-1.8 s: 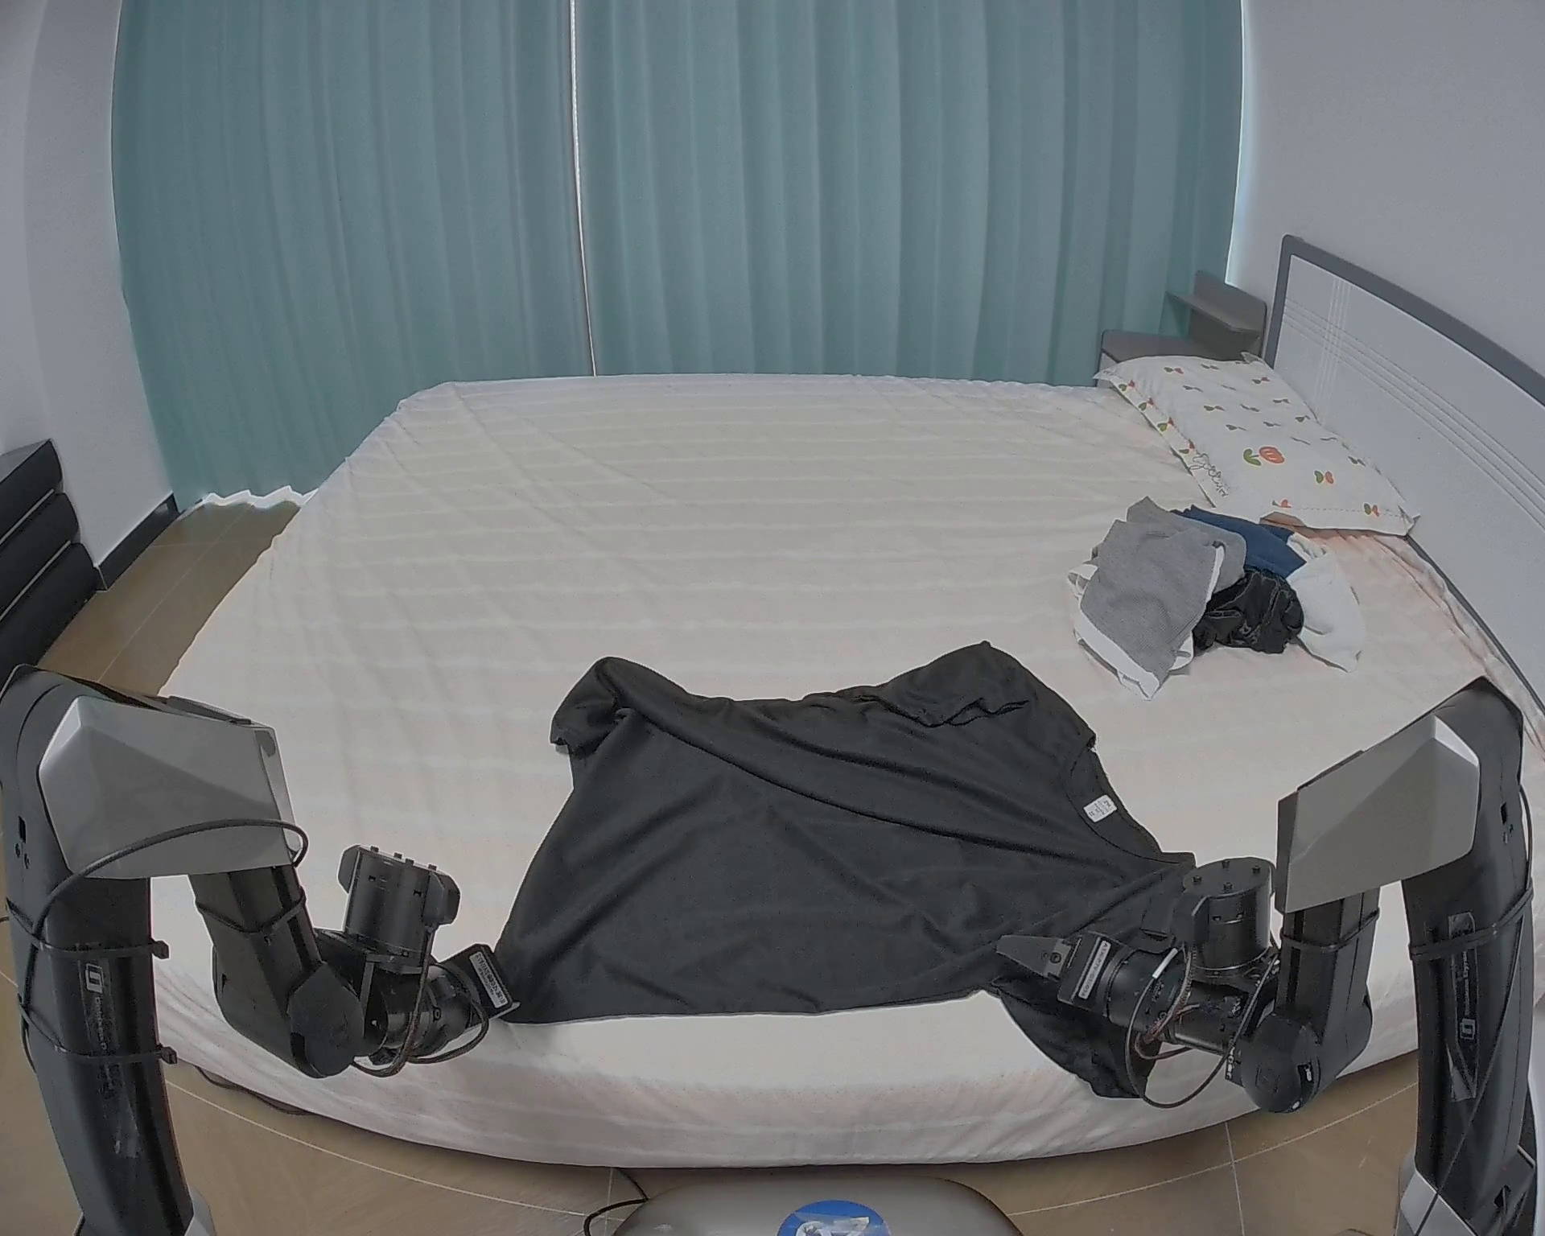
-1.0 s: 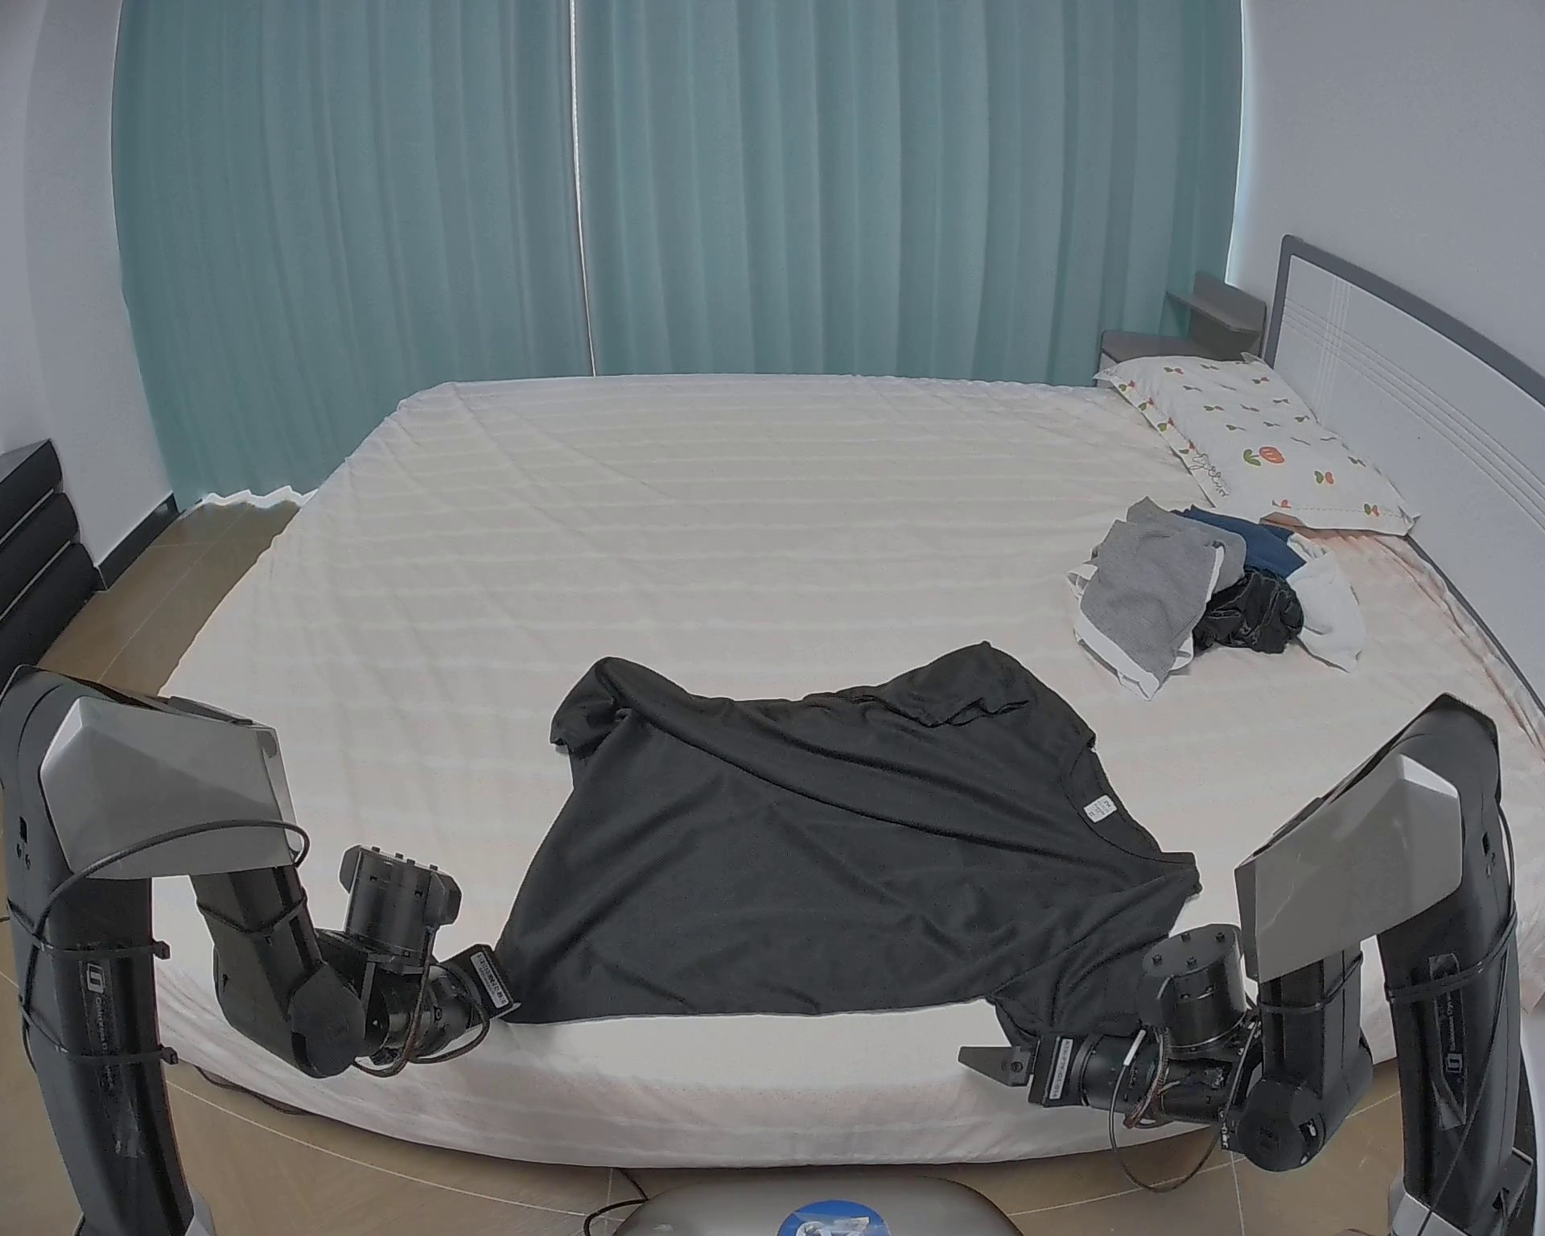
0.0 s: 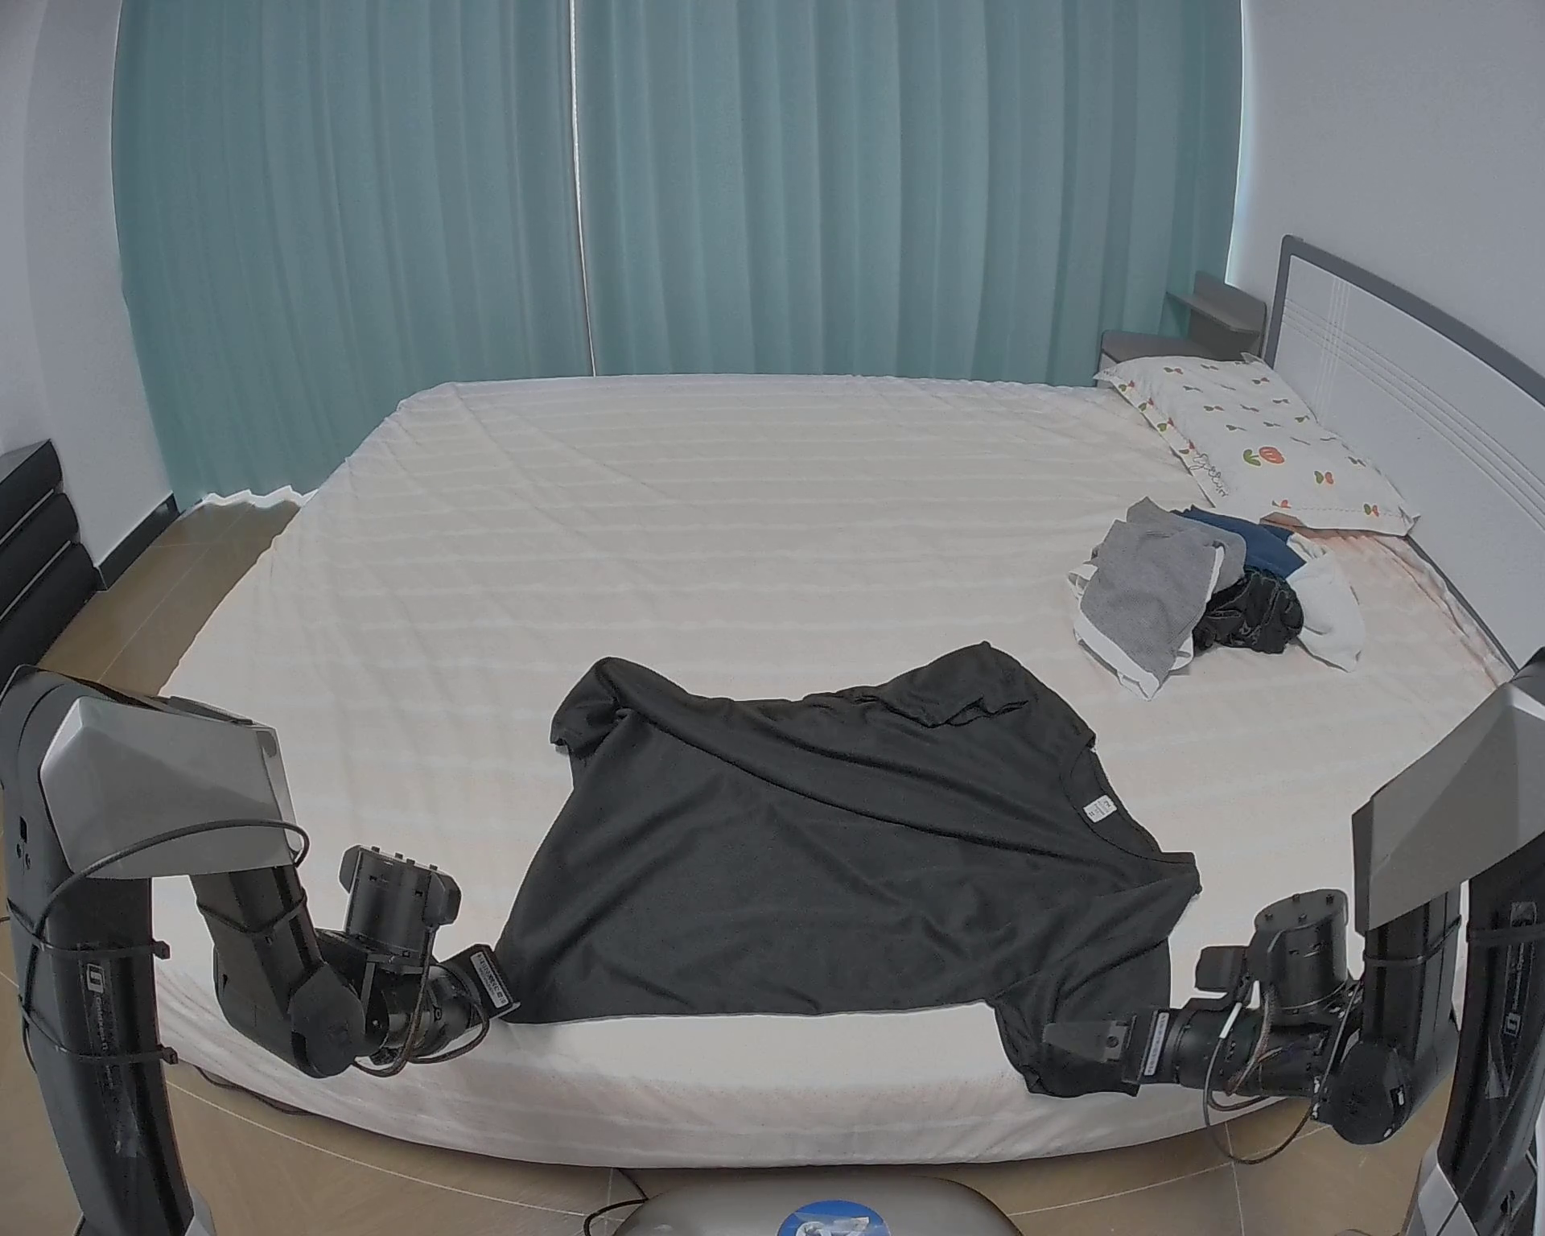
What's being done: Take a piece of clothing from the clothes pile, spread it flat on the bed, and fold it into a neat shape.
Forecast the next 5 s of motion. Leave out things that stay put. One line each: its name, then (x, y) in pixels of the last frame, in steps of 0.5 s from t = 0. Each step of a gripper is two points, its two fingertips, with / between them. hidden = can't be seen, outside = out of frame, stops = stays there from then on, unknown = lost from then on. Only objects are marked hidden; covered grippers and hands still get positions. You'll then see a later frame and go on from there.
black T-shirt: (850, 857) (850, 857) (850, 857) (854, 859) (853, 868) (847, 877) (846, 877) (845, 878) (859, 888) (882, 911) (893, 927)
robot's left gripper: (489, 996)/(494, 993) (489, 996)/(494, 993) (489, 996)/(494, 993) (488, 996)/(493, 993) (472, 1020)/(477, 1018) (465, 1047)/(471, 1046) (426, 1028)/(522, 992) (430, 977)/(521, 932) (434, 968)/(518, 915) (448, 947)/(523, 880) (484, 874)/(551, 795)
robot's right gripper: (1048, 1026)/(1127, 1032) (1101, 993)/(1175, 1005) (1123, 977)/(1158, 985) (1176, 975)/(1180, 976) (1202, 989)/(1206, 989) (1196, 1028)/(1201, 1028) (1170, 979)/(1244, 982) (1178, 911)/(1244, 934) (1190, 867)/(1248, 904) (1190, 853)/(1248, 891) (1192, 850)/(1248, 892)

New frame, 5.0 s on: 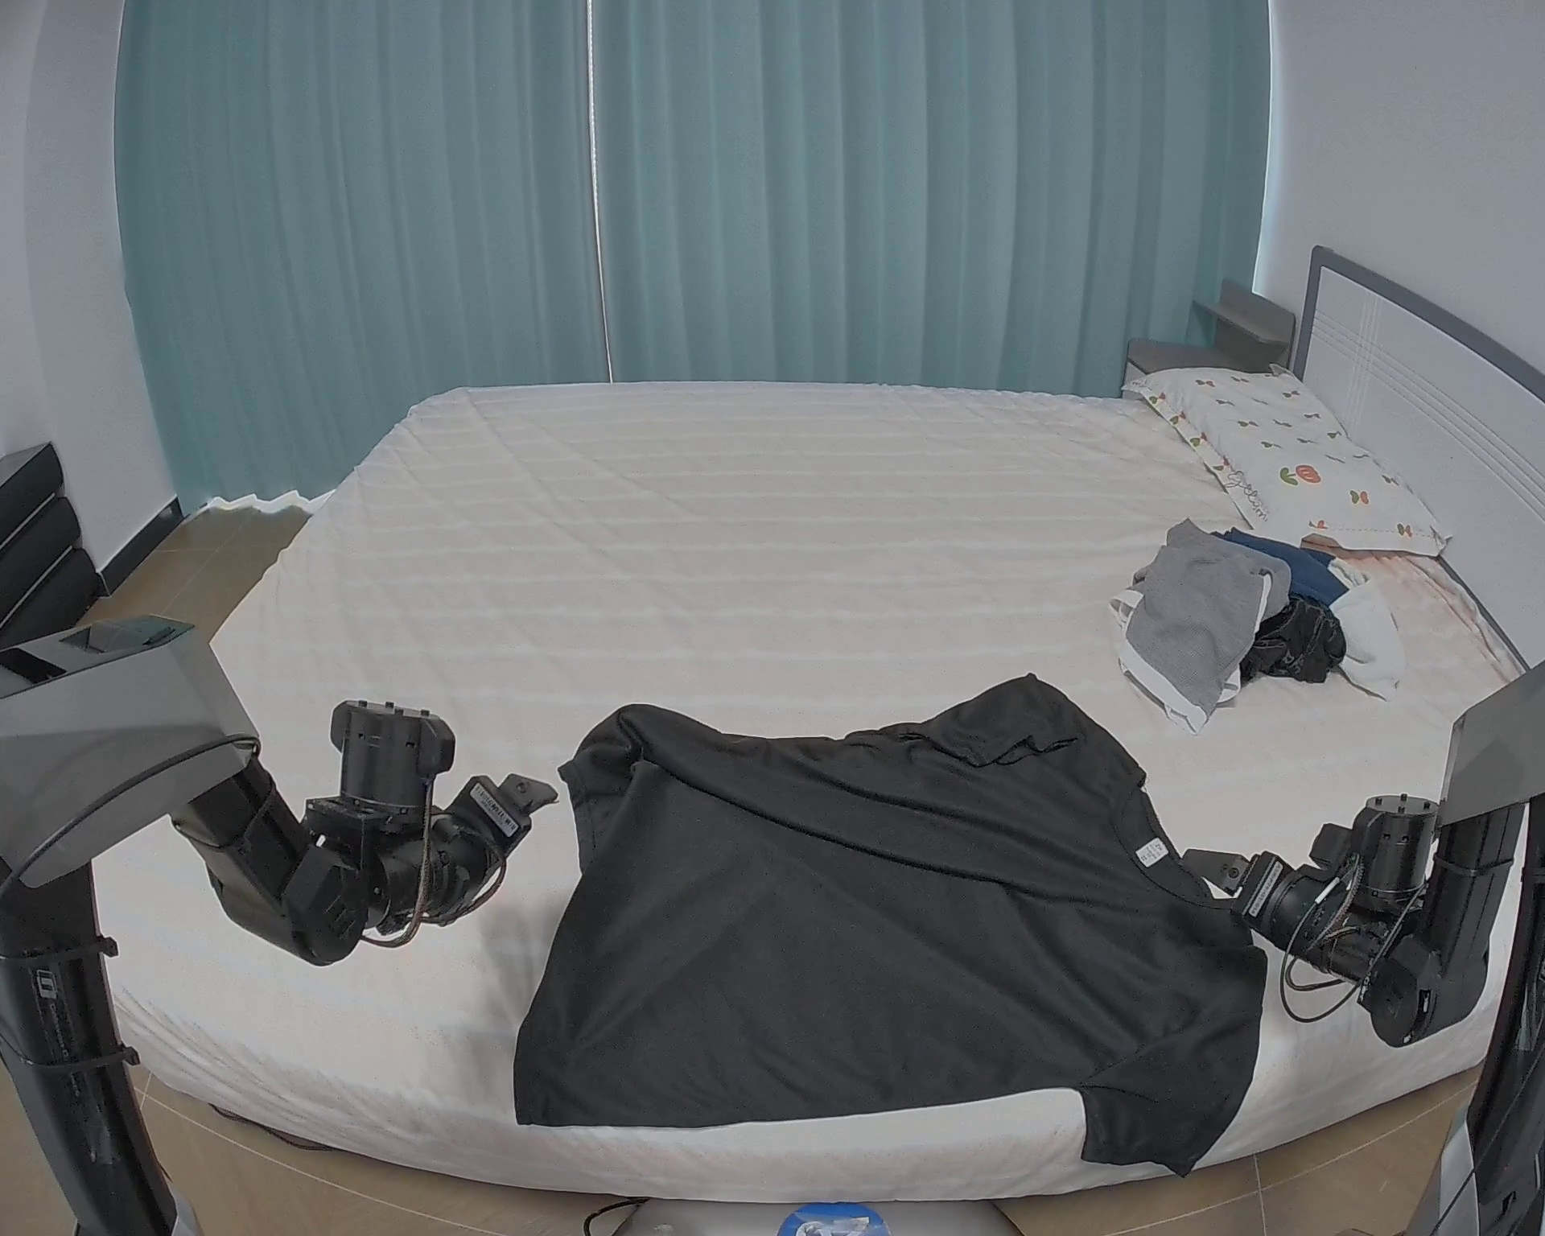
black T-shirt: (893, 927) (893, 927) (893, 927) (884, 922) (876, 918) (874, 920) (872, 920) (862, 922) (853, 923) stops
robot's left gripper: (484, 874)/(551, 795) (546, 785)/(611, 712) (555, 792)/(620, 730) (559, 744)/(562, 740) (513, 709)/(515, 705) (497, 754)/(530, 704) (499, 796)/(543, 712) stops
robot's right gripper: (1192, 850)/(1248, 892) (1190, 849)/(1239, 900) (1183, 848)/(1232, 900) (1171, 853)/(1221, 903) (1171, 852)/(1220, 904) (1172, 847)/(1222, 898) (1158, 794)/(1212, 849) (1071, 727)/(1138, 781) (1023, 706)/(1094, 758) (981, 703)/(1054, 752) (1049, 714)/(1117, 765)

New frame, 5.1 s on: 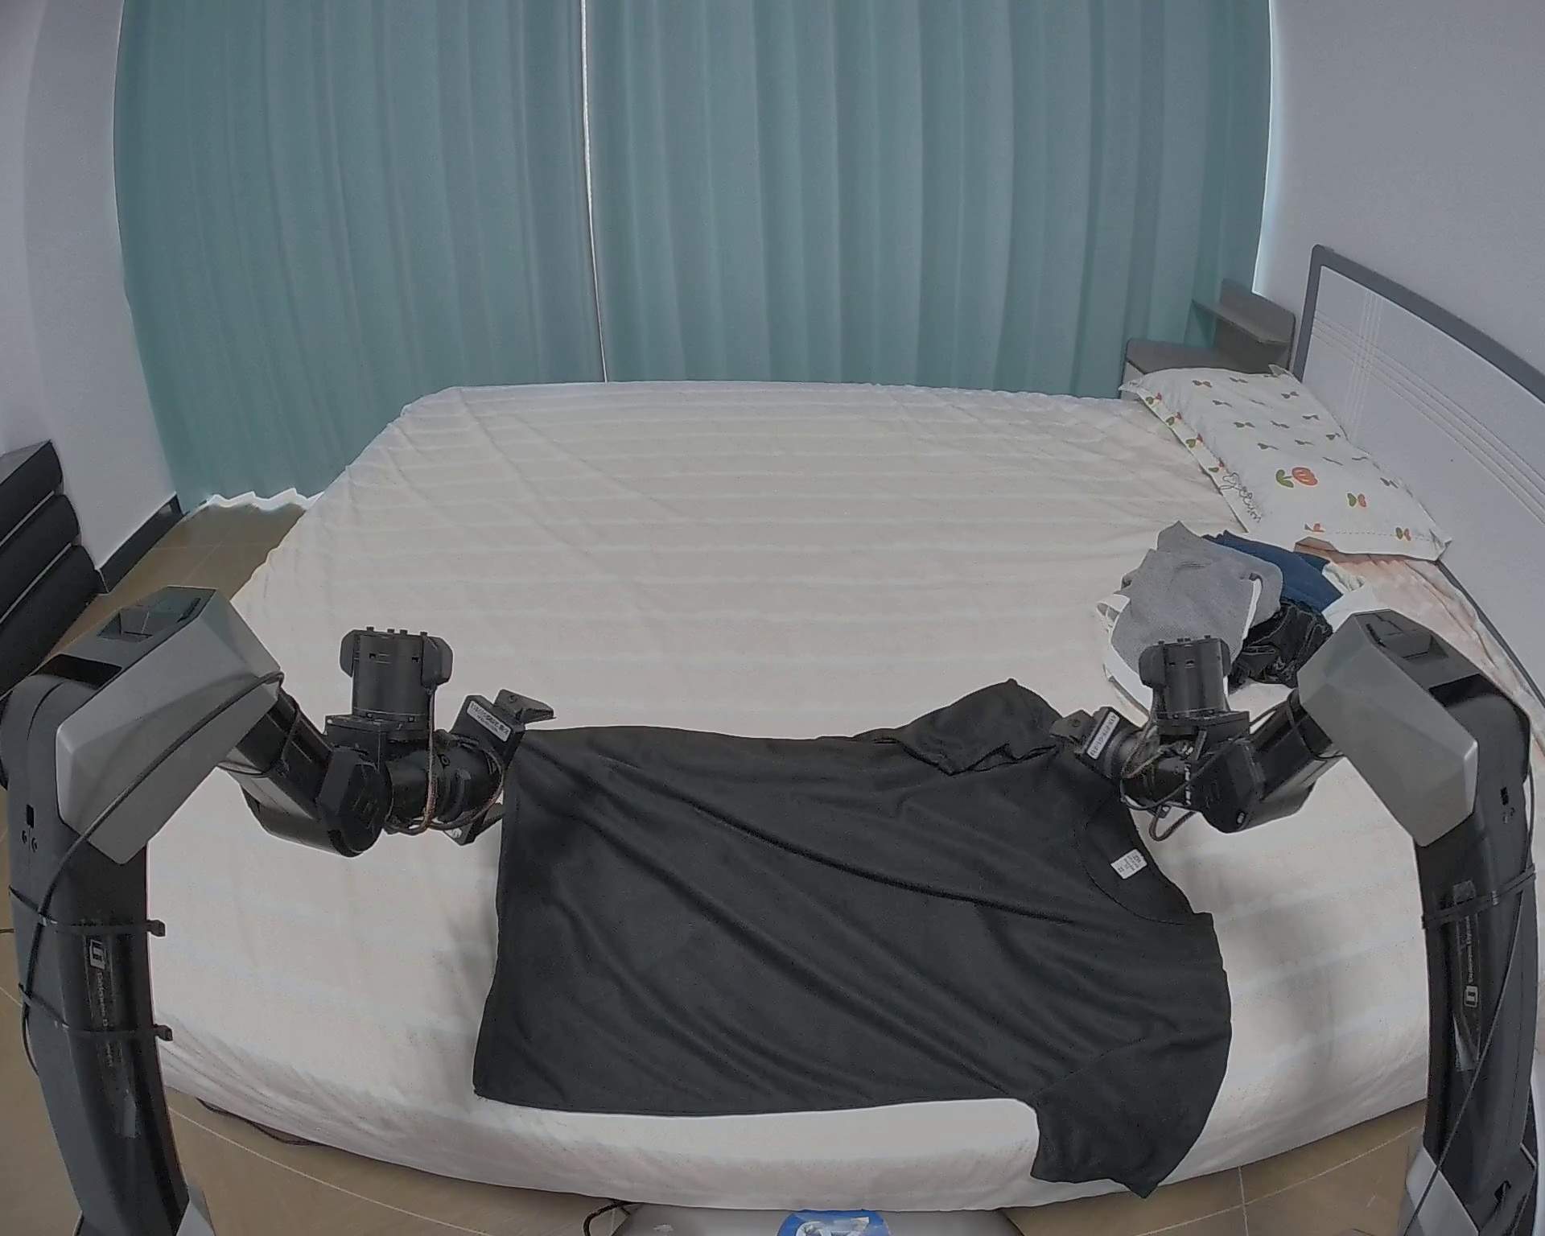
black T-shirt: (847, 925) (847, 925) (852, 888) (854, 867) (852, 865) (852, 864) (852, 864) (852, 864) (852, 865) (851, 869) (846, 879)
robot's left gripper: (505, 804)/(549, 713) (507, 802)/(556, 711) (492, 929)/(554, 843) (501, 978)/(581, 920) (486, 1008)/(574, 963) (493, 1019)/(583, 978) (528, 1006)/(533, 1004) (522, 1004)/(527, 1002) (521, 1006)/(526, 1004) (500, 1011)/(505, 1009) (435, 1012)/(441, 1010)
robot's right gripper: (1067, 725)/(1135, 777) (1133, 806)/(1198, 861) (1186, 895)/(1237, 951) (1192, 909)/(1240, 965) (1187, 920)/(1236, 976) (1185, 924)/(1234, 979) (1174, 961)/(1232, 1002) (1156, 971)/(1217, 1006) (1161, 990)/(1184, 1002) (1195, 1021)/(1199, 1022) (1193, 1052)/(1197, 1053)

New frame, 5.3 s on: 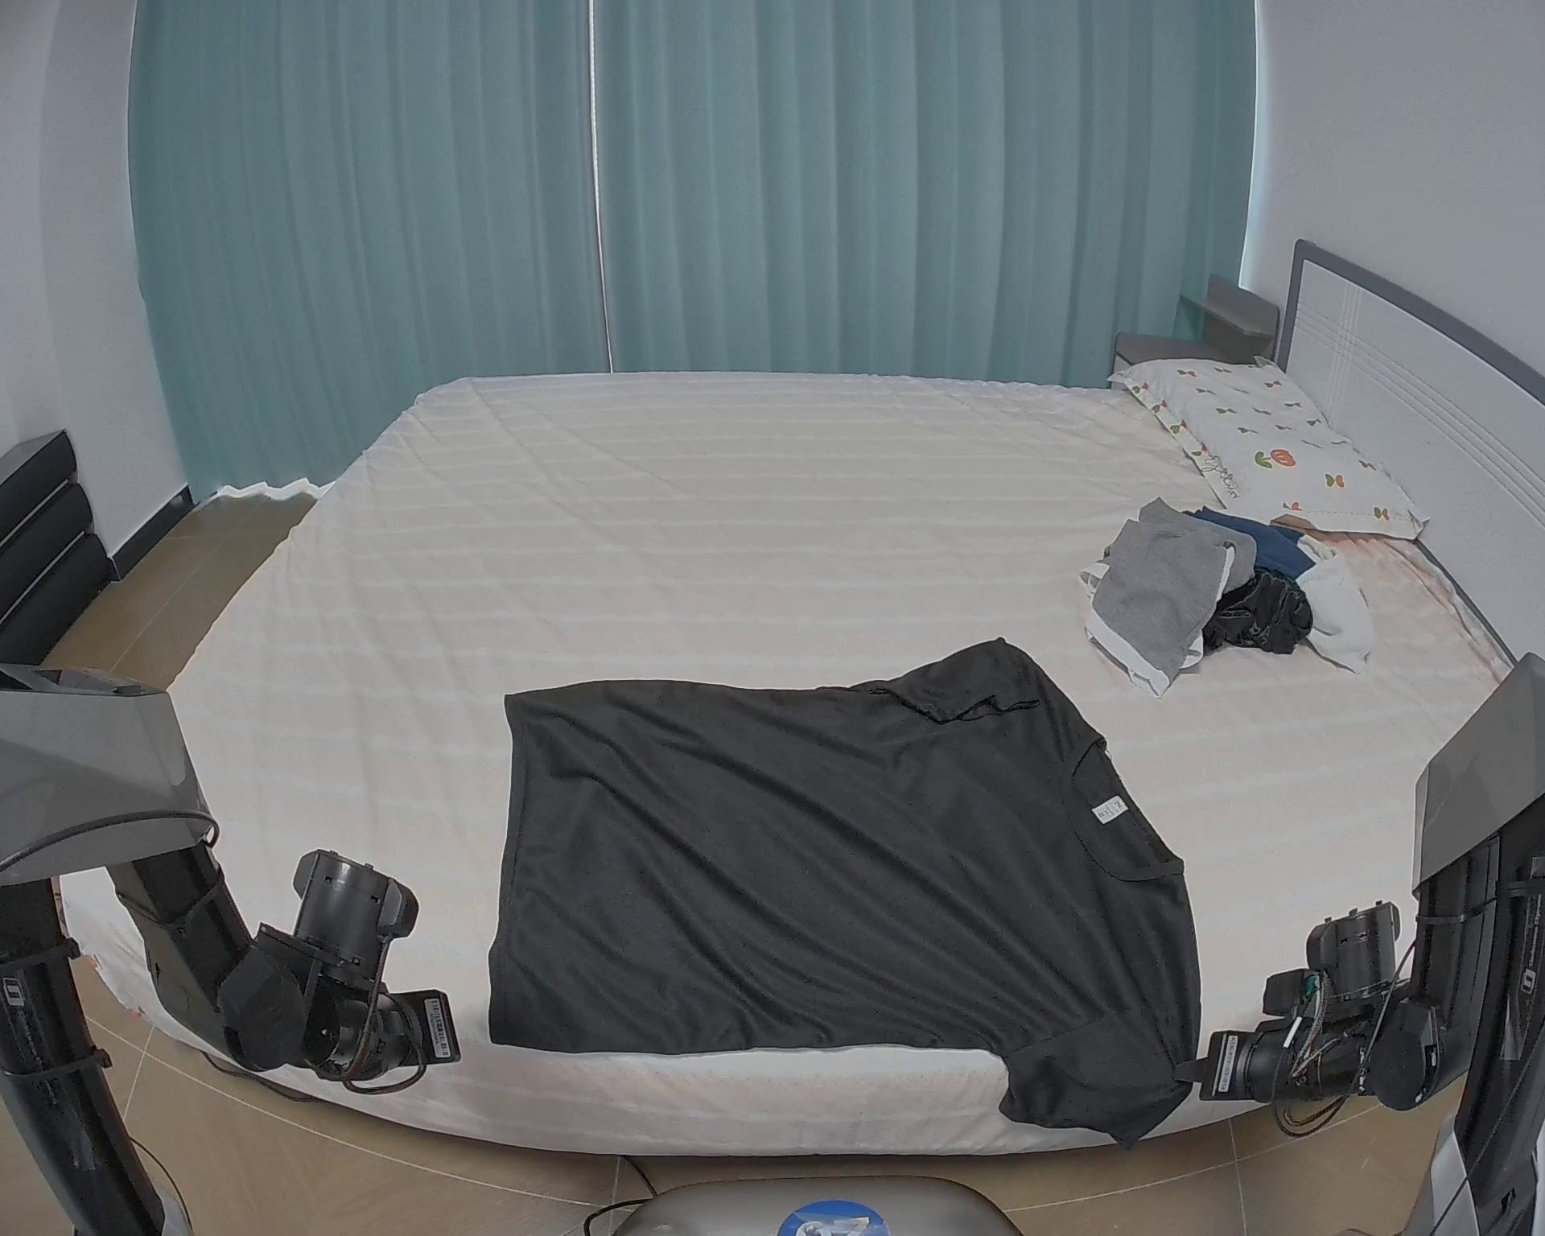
black T-shirt: (850, 879) (850, 881) (850, 881) (847, 885) (839, 893) (831, 902) (828, 908) (827, 913) (826, 918) (826, 950) (826, 981)
robot's left gripper: (419, 1034)/(425, 1033) (458, 1029)/(486, 1025) (469, 1033)/(568, 1021) (509, 1036)/(547, 1033) (496, 1039)/(502, 1038) (446, 1045)/(451, 1045) (427, 1046)/(453, 1047) (409, 1027)/(512, 1021) (420, 966)/(510, 929) (417, 949)/(504, 907) (429, 890)/(508, 833)
robot's right gripper: (1182, 1068)/(1186, 1068) (1176, 1074)/(1180, 1074) (1178, 1065)/(1182, 1065) (1176, 1065)/(1180, 1065) (1177, 1071)/(1181, 1071) (1165, 1112)/(1169, 1112) (1158, 1096)/(1163, 1096) (1143, 1038)/(1221, 1043) (1173, 960)/(1240, 986) (1164, 976)/(1231, 1000) (1160, 982)/(1226, 1012)

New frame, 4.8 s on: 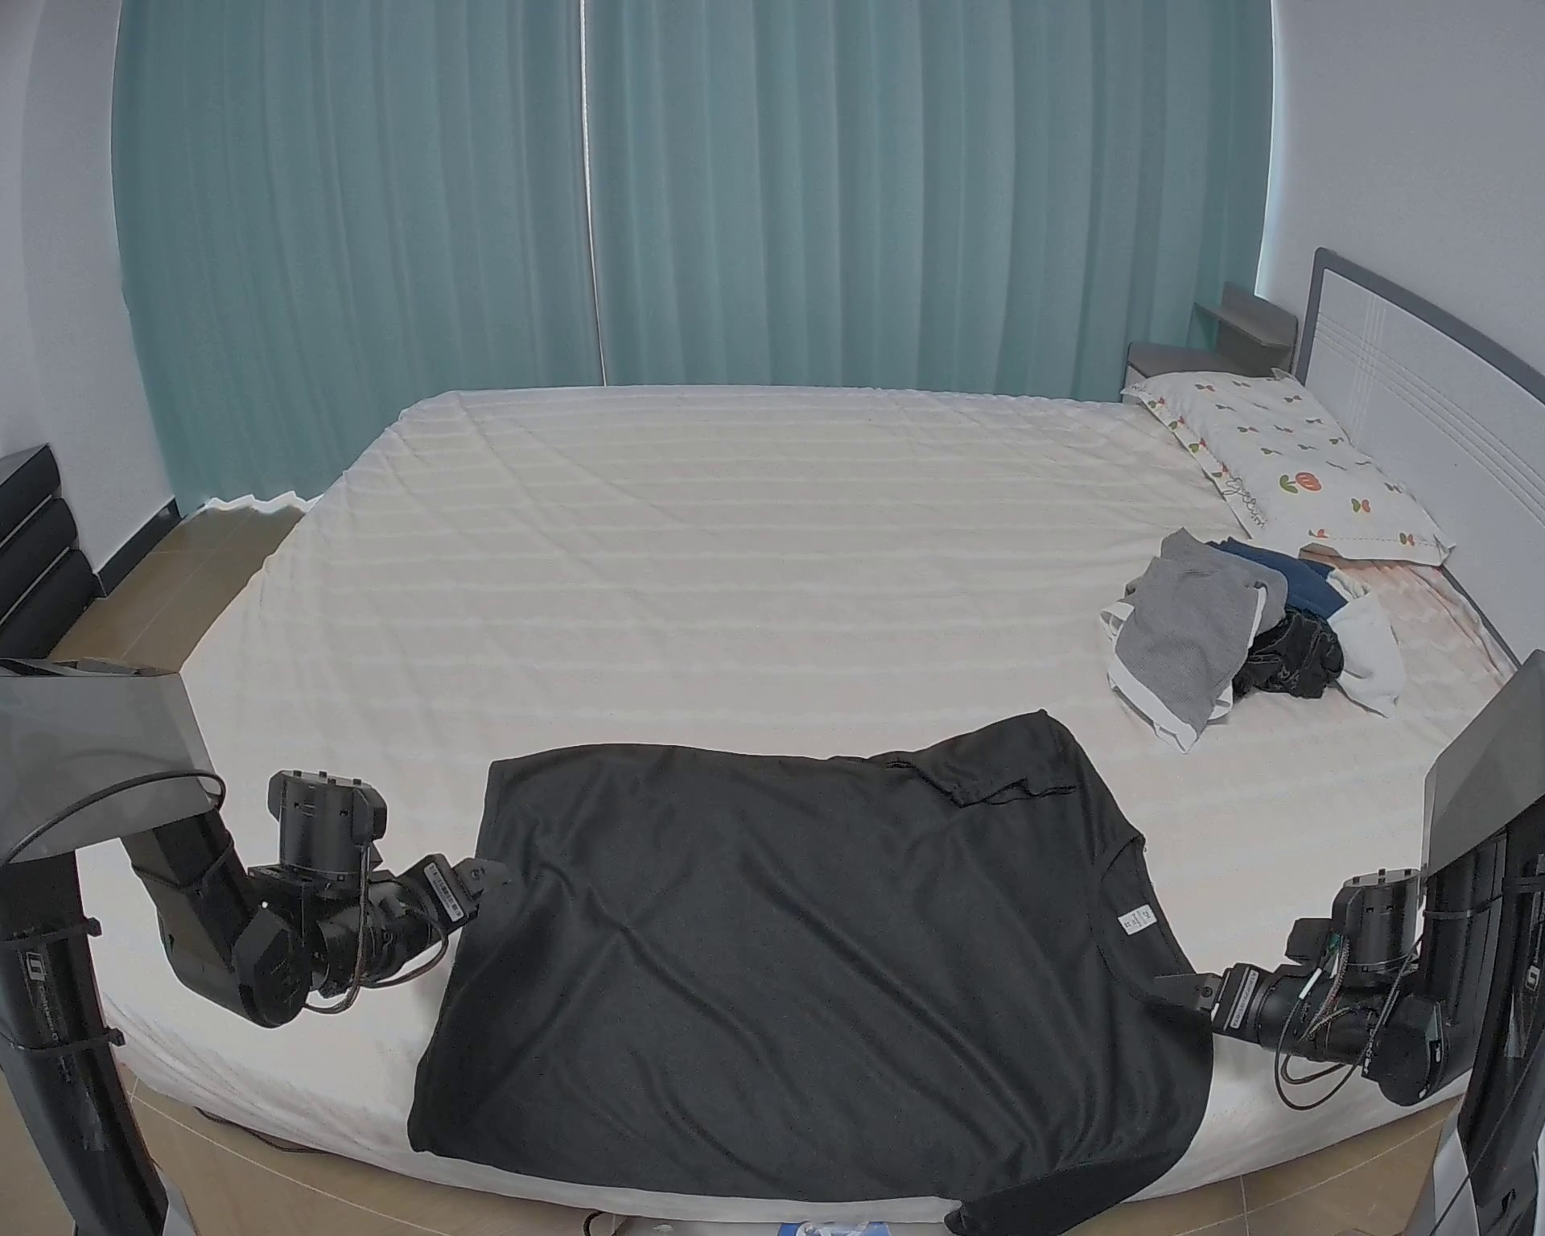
robot's left gripper: (423, 928)/(504, 875) (448, 807)/(525, 746) (470, 760)/(535, 699) (478, 790)/(542, 733) (502, 754)/(505, 751) (484, 727)/(487, 724) (472, 754)/(505, 717) (469, 782)/(520, 714) (475, 782)/(520, 706) stops
robot's right gripper: (1160, 983)/(1228, 1007) (1161, 970)/(1222, 1007) (1158, 965)/(1219, 1005) (1154, 970)/(1215, 1009) (1153, 970)/(1214, 1010) (1155, 964)/(1216, 1003) (1160, 902)/(1214, 951) (1087, 780)/(1153, 833) (991, 736)/(1067, 786) (995, 743)/(1067, 791) (1028, 716)/(1033, 719)

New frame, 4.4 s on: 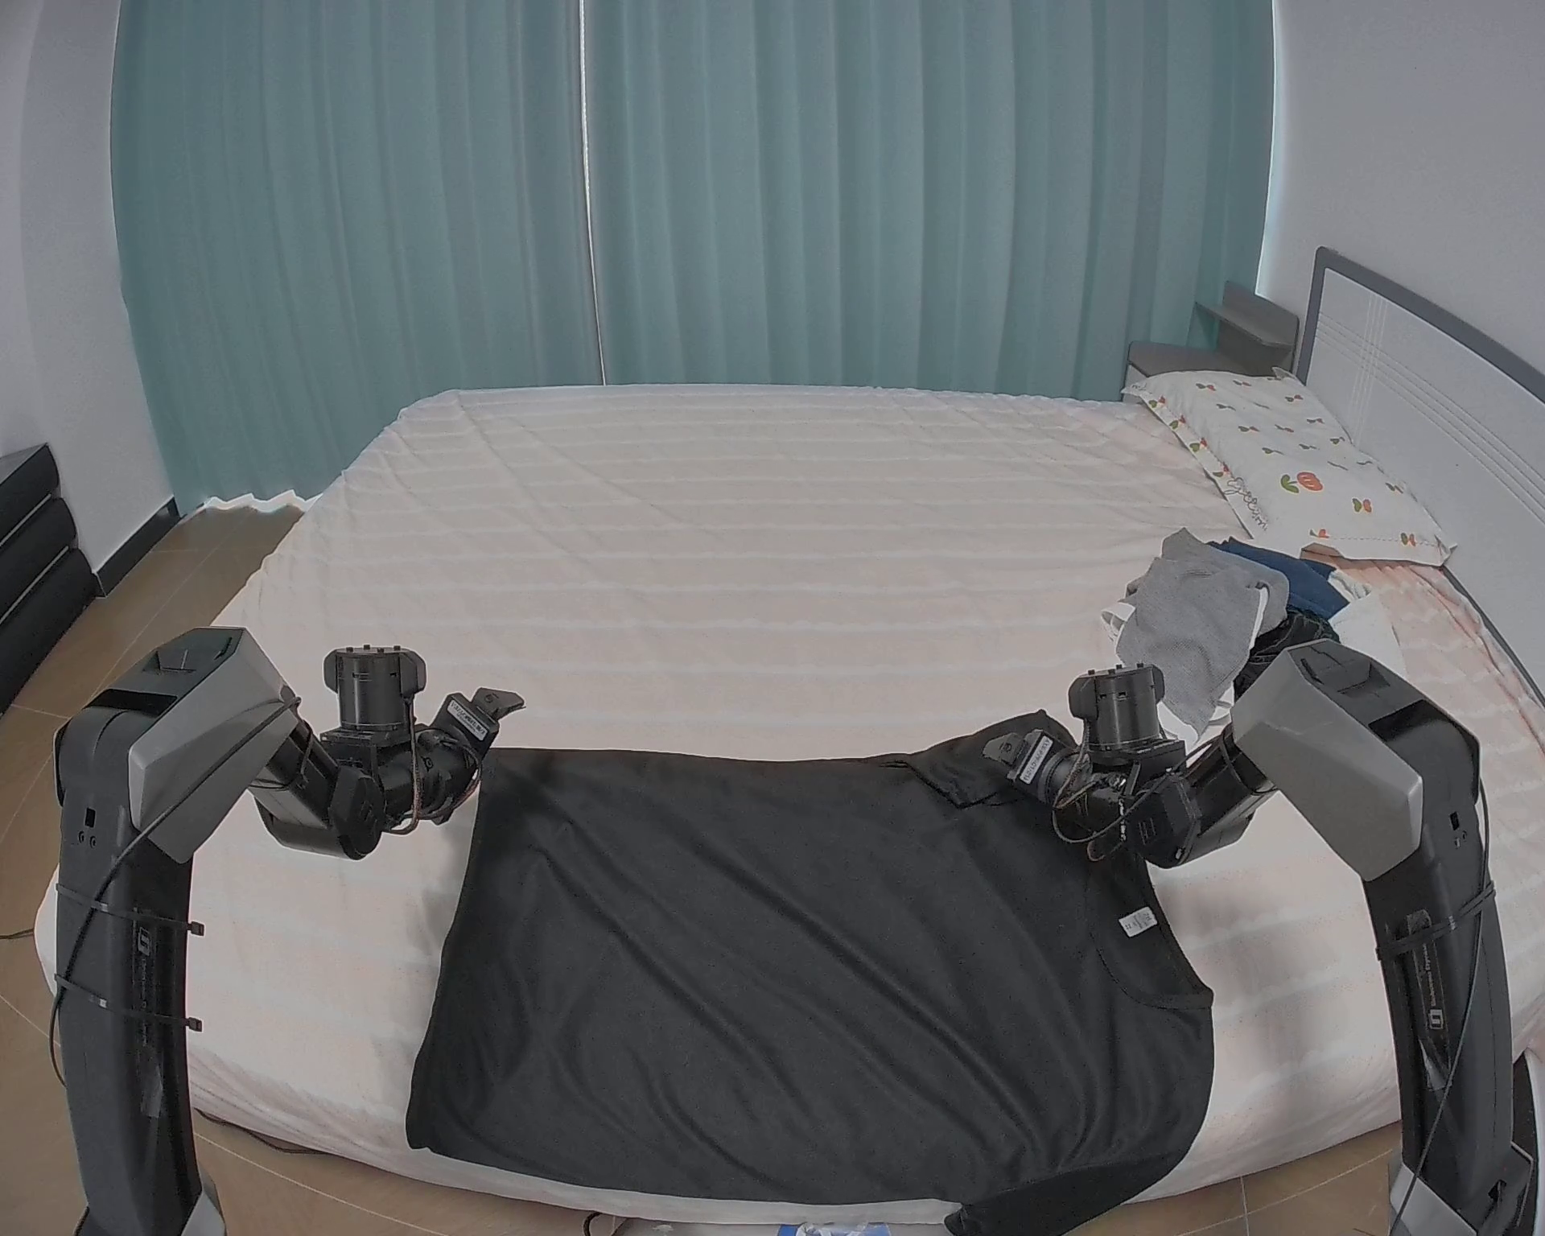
robot's right gripper: (996, 742)/(1068, 791) (1023, 730)/(1032, 737) (1032, 633)/(1036, 636) (994, 620)/(1054, 663) (976, 671)/(1048, 717) (935, 708)/(1012, 751) (916, 642)/(984, 693) (987, 610)/(1051, 663) (1048, 675)/(1116, 719) (1035, 705)/(1105, 743) (1073, 717)/(1076, 719)

